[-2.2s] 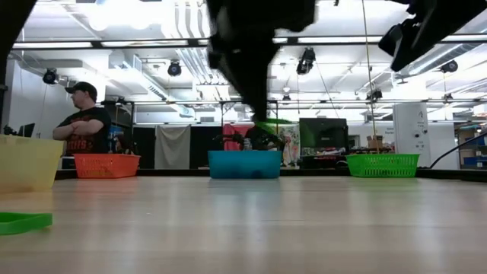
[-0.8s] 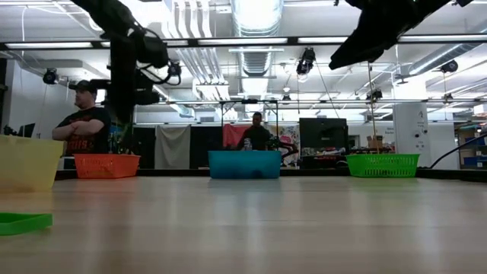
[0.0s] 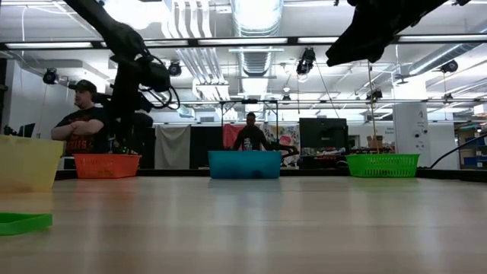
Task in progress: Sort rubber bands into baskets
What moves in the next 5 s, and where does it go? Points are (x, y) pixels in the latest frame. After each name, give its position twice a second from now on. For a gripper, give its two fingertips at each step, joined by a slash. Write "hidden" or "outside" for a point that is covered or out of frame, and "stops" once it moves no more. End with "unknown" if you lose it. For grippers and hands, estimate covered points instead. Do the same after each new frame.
green rubber band: (21, 223) (21, 223) (21, 223) (21, 223) (21, 221) (13, 222) (50, 179) (119, 118) (117, 129) hidden hidden
robot's left gripper: (112, 137)/(117, 141) (142, 98)/(148, 95) (73, 73)/(58, 50) (43, 151)/(13, 140) outside outside (46, 151)/(46, 151) (138, 96)/(138, 96) (116, 115)/(116, 115) (115, 121)/(115, 121) (117, 126)/(124, 129)
robot's right gripper: (328, 54)/(329, 61) (332, 63)/(332, 69) (332, 63)/(332, 69) (333, 62)/(332, 69) (333, 62)/(333, 69) (333, 62)/(333, 69) (337, 70)/(336, 77) (334, 67)/(334, 74) stops

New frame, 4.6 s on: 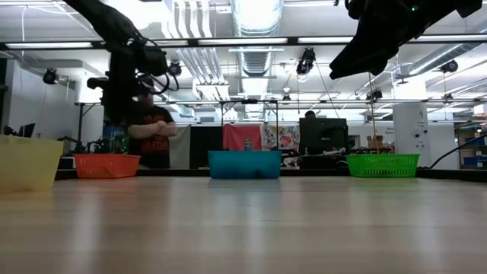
robot's left gripper: (113, 124)/(114, 124) (147, 121)/(153, 122) (165, 44)/(161, 36) (132, 35)/(127, 28) (122, 52)/(116, 45) (118, 65)/(109, 58) (124, 66)/(117, 58) stops
robot's right gripper: (332, 66)/(332, 73) (327, 65)/(325, 70) (345, 41)/(341, 48) (376, 32)/(369, 40) (392, 32)/(383, 41) (391, 48)/(381, 56) stops

